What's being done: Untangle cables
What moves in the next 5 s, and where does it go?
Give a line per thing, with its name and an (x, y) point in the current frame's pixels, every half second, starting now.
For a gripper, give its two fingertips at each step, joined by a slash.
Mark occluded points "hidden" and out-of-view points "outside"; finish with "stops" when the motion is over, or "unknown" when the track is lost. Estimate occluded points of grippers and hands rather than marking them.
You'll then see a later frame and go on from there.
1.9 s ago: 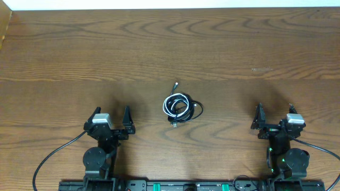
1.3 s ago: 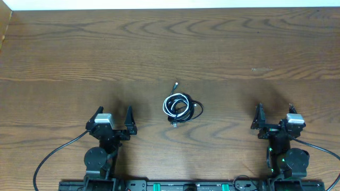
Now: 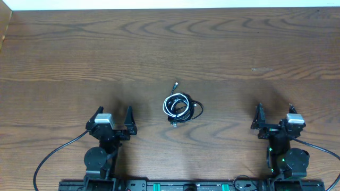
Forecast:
robot's left gripper: (103, 108)/(130, 108) (103, 108)/(130, 108) (103, 108)/(130, 108) (103, 108)/(130, 108) (103, 108)/(130, 108) (103, 108)/(130, 108) (103, 109)/(130, 109) (94, 105)/(125, 107) (97, 94)/(129, 95) (122, 96)/(123, 95) (118, 98)/(143, 93)

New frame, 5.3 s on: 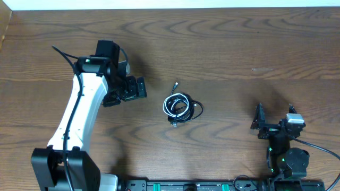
robot's left gripper: (121, 100)/(146, 94) (122, 100)/(146, 94) (128, 101)/(153, 95) (133, 101)/(156, 95) (149, 100)/(150, 100) (168, 112)/(178, 111) (161, 104)/(175, 103) (159, 102)/(173, 101) stops

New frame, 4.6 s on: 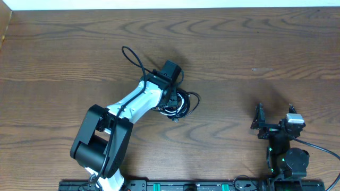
white coiled cable: (172, 103) (172, 103) (172, 103) (172, 103) (172, 103) (172, 103) (172, 103) (172, 103) (170, 101) (163, 98) (163, 100)
black coiled cable: (178, 104) (178, 104) (178, 104) (178, 104) (178, 104) (178, 104) (178, 104) (177, 104) (171, 102) (163, 99) (163, 100)
robot's left gripper: (158, 102)/(173, 101) (158, 102)/(173, 101) (158, 103)/(173, 101) (158, 103)/(173, 101) (158, 103)/(173, 101) (158, 103)/(173, 101) (158, 103)/(172, 102) (158, 103)/(172, 102) (164, 97)/(165, 97) (159, 94)/(160, 94) (159, 95)/(160, 95)

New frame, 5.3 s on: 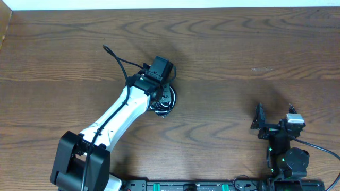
robot's left gripper: (159, 95)/(160, 95) (159, 95)/(160, 95) (160, 95)/(161, 94) (155, 94)/(172, 94) (139, 96)/(156, 91) (153, 101)/(158, 99) (154, 101)/(160, 99) stops
robot's right gripper: (260, 106)/(289, 108) (260, 106)/(289, 108) (260, 106)/(289, 108) (249, 108)/(277, 105) (243, 107)/(268, 100) (224, 92)/(239, 91) (206, 102)/(213, 103) (184, 102)/(193, 102) (169, 106)/(175, 106) (168, 100)/(168, 100) (173, 96)/(173, 96)

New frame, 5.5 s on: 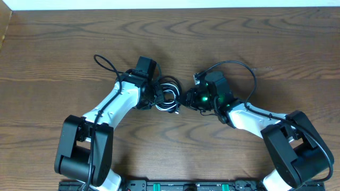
robot's right gripper: (177, 99)/(177, 99) (174, 106)/(179, 107) (173, 108)/(177, 108) (170, 103)/(174, 103) (171, 105)/(171, 105) (169, 96)/(169, 96) (177, 92)/(177, 92) (181, 105)/(181, 105) (170, 100)/(170, 100) (174, 107)/(174, 107) (172, 105)/(176, 106)

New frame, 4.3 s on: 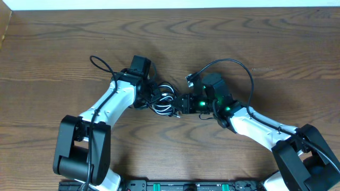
white coiled cable: (164, 100) (164, 101) (164, 101) (164, 101) (163, 101) (162, 107) stops
robot's left gripper: (156, 100)/(156, 100) (156, 100)/(156, 100) (156, 100)/(156, 100) (156, 100)/(156, 100) (156, 100)/(156, 100) (154, 108)/(155, 108) (154, 108)/(155, 108) (155, 108)/(156, 107) (155, 108)/(156, 107) stops
robot's right gripper: (172, 103)/(172, 103) (172, 107)/(177, 107) (166, 105)/(171, 105) (168, 104)/(168, 104) (169, 103)/(169, 103) (170, 111)/(170, 111) (166, 115)/(169, 114) (169, 106)/(171, 106) (170, 110)/(170, 110) (166, 115)/(166, 115) (162, 108)/(166, 108)

